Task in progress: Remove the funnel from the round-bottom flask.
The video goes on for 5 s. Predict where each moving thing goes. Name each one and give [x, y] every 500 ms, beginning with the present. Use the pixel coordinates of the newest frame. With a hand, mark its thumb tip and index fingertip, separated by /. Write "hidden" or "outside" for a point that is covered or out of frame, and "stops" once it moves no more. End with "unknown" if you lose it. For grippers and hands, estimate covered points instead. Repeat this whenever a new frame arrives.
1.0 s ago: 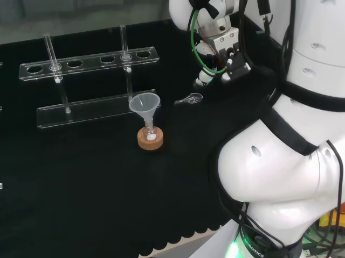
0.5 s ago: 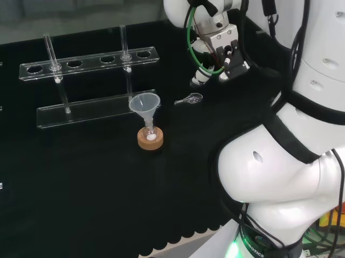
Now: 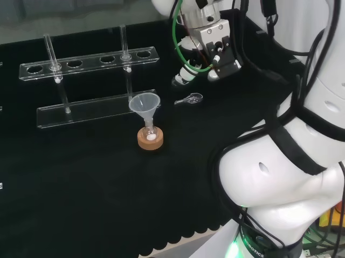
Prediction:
translucent plastic funnel: [146, 108] [146, 108] [146, 108] [146, 108] [146, 108] [146, 108] [147, 108] [150, 108] [155, 109] stops
five-fingered robot hand: [176, 83]/[178, 59] [160, 87]/[163, 61] [146, 94]/[147, 66] [135, 106]/[134, 77] [134, 111]/[130, 83] [137, 117]/[132, 89] [141, 120]/[133, 93] [145, 121]/[135, 94] [146, 115]/[134, 90] [144, 110]/[132, 85] [138, 108]/[132, 80]

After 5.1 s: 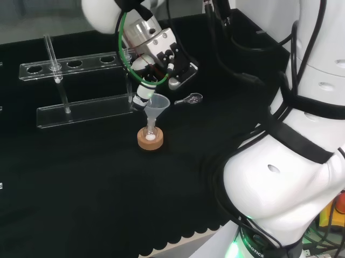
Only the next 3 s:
translucent plastic funnel: [154, 109] [154, 109] [153, 108] [152, 108] [151, 107] [150, 105] [150, 102]
five-fingered robot hand: [136, 108]/[132, 79] [143, 109]/[139, 80] [148, 116]/[140, 87] [155, 118]/[142, 91] [159, 117]/[143, 92] [158, 116]/[142, 90] [158, 113]/[141, 88]

